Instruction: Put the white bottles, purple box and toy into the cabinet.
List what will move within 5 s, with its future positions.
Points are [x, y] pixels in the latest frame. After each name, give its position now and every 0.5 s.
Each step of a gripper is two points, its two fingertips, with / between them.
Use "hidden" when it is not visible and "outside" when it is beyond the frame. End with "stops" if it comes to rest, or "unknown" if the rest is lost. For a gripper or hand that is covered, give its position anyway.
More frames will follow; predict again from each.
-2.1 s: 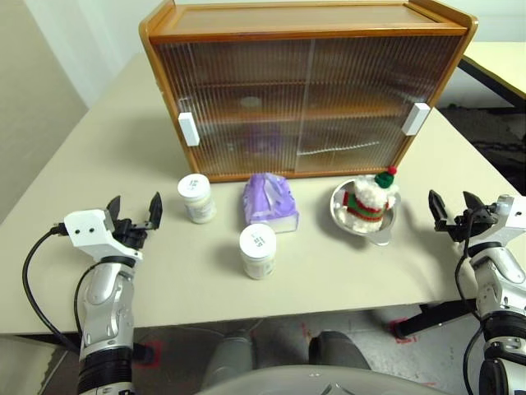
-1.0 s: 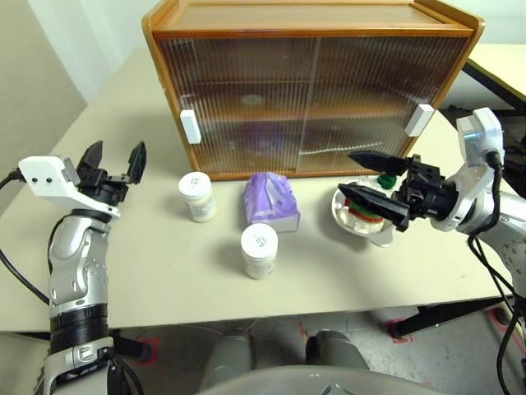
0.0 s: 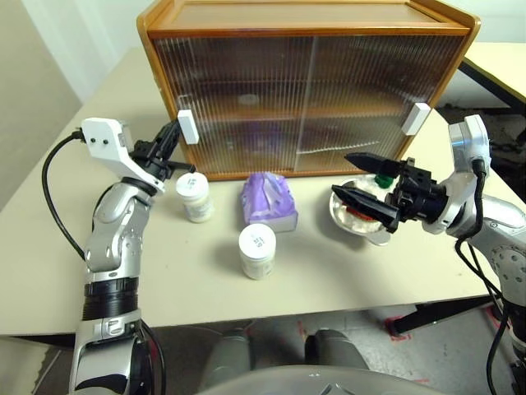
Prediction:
ribbed glass sliding door: [241, 105] [262, 105] [288, 104] [316, 103] [336, 101] [335, 101] [342, 102] [351, 104] stops
white bottle: [195, 197] [195, 197] [194, 198] [188, 200] [182, 202] [177, 204] [185, 202] [193, 198] stops
white bottle: [257, 251] [258, 251] [256, 251] [251, 252] [248, 253] [246, 253] [250, 252] [255, 251] stops
purple tissue pack: [269, 202] [269, 202] [267, 202] [262, 203] [259, 203] [256, 204] [260, 203] [267, 202] stops
left gripper: [175, 121]/[180, 121] [196, 120]/[201, 121] [221, 119]/[226, 120] [247, 120]/[252, 122] [269, 126]/[273, 128] [267, 130]/[271, 132] [208, 133]/[231, 139] [173, 163]/[206, 172] [164, 186]/[196, 195] [175, 191]/[205, 202] [181, 191]/[212, 202]
right gripper: [331, 187]/[344, 156] [334, 184]/[348, 154] [336, 182]/[352, 153] [338, 182]/[355, 153] [340, 180]/[359, 151] [340, 180]/[359, 151] [333, 184]/[348, 155] [329, 184]/[342, 156] stops

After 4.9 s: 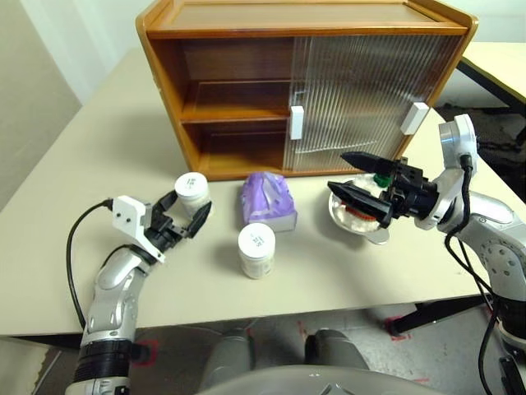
ribbed glass sliding door: [354, 104] [354, 104] [354, 104] [349, 103] [341, 101] [342, 101] [339, 101] [333, 100] stops
white bottle: [195, 197] [194, 196] [193, 196] [209, 161] [223, 153] [228, 150] [232, 146] [240, 145] stops
white bottle: [256, 251] [256, 251] [256, 251] [253, 252] [249, 253] [249, 253] [248, 253] [244, 254] stops
purple tissue pack: [269, 202] [269, 202] [269, 202] [265, 202] [260, 202] [260, 203] [258, 203] [254, 203] stops
left gripper: [180, 189]/[211, 202] [182, 192]/[211, 202] [182, 193]/[210, 201] [197, 159]/[226, 166] [212, 151]/[239, 156] [217, 148]/[243, 152] [221, 145]/[246, 149] [229, 143]/[254, 147] [230, 142]/[255, 147] [223, 145]/[250, 149] [215, 148]/[238, 152]
right gripper: [327, 183]/[340, 155] [328, 183]/[342, 154] [330, 183]/[344, 155] [330, 184]/[345, 157] [331, 185]/[347, 159] [332, 184]/[349, 158] [335, 185]/[353, 158] [335, 186]/[354, 159] [335, 185]/[354, 158] [335, 182]/[353, 155] [334, 179]/[351, 152]

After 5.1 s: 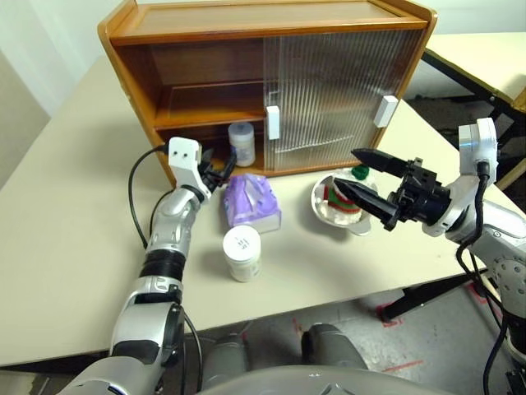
ribbed glass sliding door: [330, 100] [330, 100] [330, 100] [329, 100] [328, 100] [327, 100] [329, 100] [336, 101] stops
white bottle: [242, 144] [243, 143] [243, 144] [246, 144] [248, 143] [250, 143] [251, 143] [257, 143] stops
left gripper: [213, 149]/[236, 153] [216, 149]/[221, 151] [224, 148]/[229, 150] [224, 146]/[229, 147] [223, 143]/[228, 144] [222, 141]/[227, 142] [214, 145]/[223, 150] [196, 162]/[218, 182] [208, 211]/[213, 249] [225, 220]/[228, 261] [241, 229]/[243, 272]
right gripper: [334, 179]/[351, 151] [334, 179]/[351, 151] [334, 180]/[352, 153] [334, 181]/[352, 154] [334, 181]/[353, 154] [334, 182]/[353, 155] [331, 180]/[348, 152] [325, 180]/[340, 153] stops

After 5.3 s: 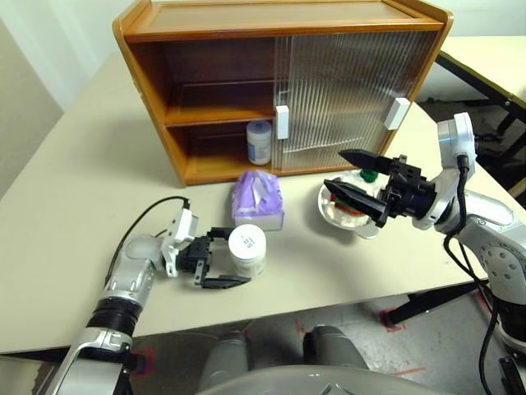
white bottle: [248, 252] [249, 235] [239, 187] [223, 151] [219, 149] [215, 147] [217, 145] [220, 145] stops
left gripper: [251, 235]/[251, 279] [252, 223]/[256, 257] [236, 183]/[251, 207] [217, 153]/[241, 164] [212, 151]/[236, 157] [206, 150]/[232, 151] [208, 146]/[232, 148] [210, 145]/[235, 148] [206, 142]/[238, 146] [214, 144]/[243, 153] [220, 147]/[247, 160]

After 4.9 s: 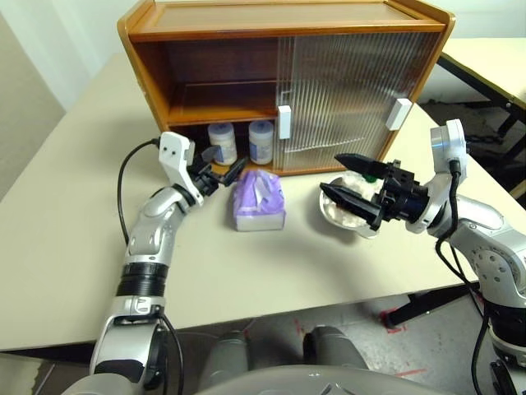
purple tissue pack: [259, 201] [260, 201] [258, 201] [257, 201] [257, 201] [257, 188] [245, 153] [228, 102] [227, 77] [223, 79] [228, 84]
left gripper: [219, 146]/[247, 158] [226, 158]/[247, 177] [236, 165]/[254, 187] [243, 171]/[258, 192] [246, 178]/[253, 188] [243, 164]/[247, 167] [222, 128]/[226, 132] [193, 86]/[199, 88] [189, 67]/[194, 68] [189, 72]/[195, 72] [207, 64]/[215, 62]

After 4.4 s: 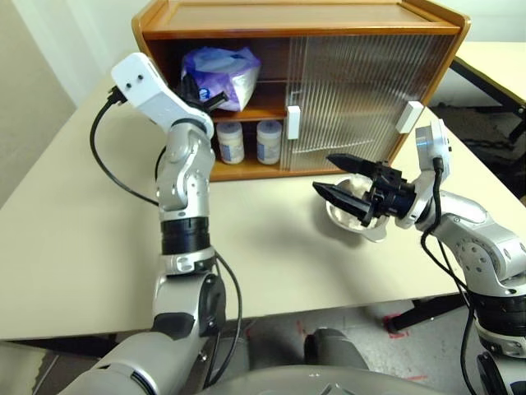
purple tissue pack: [222, 78] [227, 83] [230, 86] [230, 86] [230, 86] [228, 82] [227, 80] [224, 80] stops
left gripper: [186, 74]/[191, 74] [203, 65]/[211, 64] [206, 66]/[233, 56] [227, 85]/[243, 80] [247, 103]/[252, 105] [239, 98]/[244, 99] [231, 95]/[236, 96] [223, 96]/[228, 97] [249, 96]/[254, 98] [299, 109]/[303, 112] [313, 125]/[318, 127]
right gripper: [312, 184]/[326, 157] [312, 184]/[327, 158] [312, 185]/[327, 158] [313, 186]/[328, 160] [314, 188]/[328, 161] [314, 187]/[329, 161] [314, 187]/[330, 160] [315, 186]/[331, 159] [315, 187]/[331, 160] [315, 188]/[330, 161] [321, 189]/[337, 162]

